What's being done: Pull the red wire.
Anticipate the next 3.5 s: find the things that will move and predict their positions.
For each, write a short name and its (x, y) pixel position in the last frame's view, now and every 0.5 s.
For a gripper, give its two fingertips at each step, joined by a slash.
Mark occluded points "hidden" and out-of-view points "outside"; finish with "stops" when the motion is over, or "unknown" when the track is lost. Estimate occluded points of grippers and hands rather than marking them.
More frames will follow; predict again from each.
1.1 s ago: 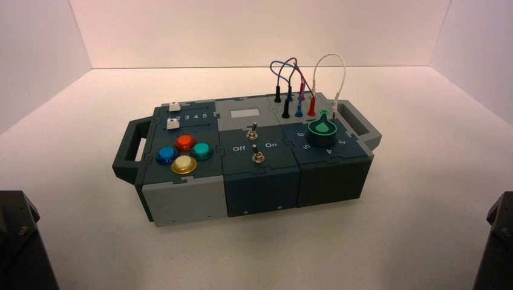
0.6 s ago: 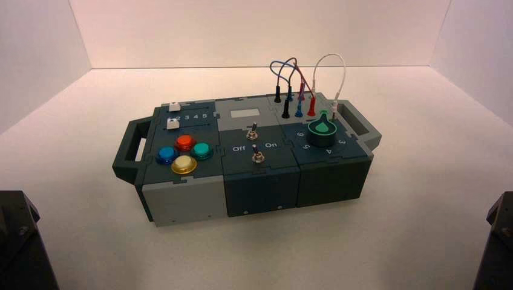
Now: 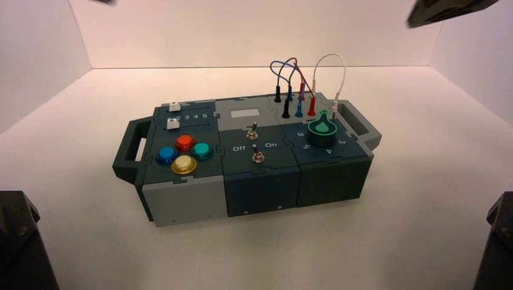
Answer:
red wire: (309, 94) (309, 94) (309, 94) (309, 94) (309, 95) (309, 94) (309, 81) (309, 71)
robot's left gripper: outside (174, 47)/(174, 47) (200, 70)/(200, 70) (199, 61)/(199, 61) (197, 50)/(197, 50) stops
robot's right gripper: (423, 13)/(423, 13) (374, 40)/(379, 40) (323, 64)/(356, 64) (296, 86)/(329, 82) (295, 93)/(326, 89) (291, 102)/(321, 96) (308, 100)/(313, 99) (318, 75)/(324, 74)

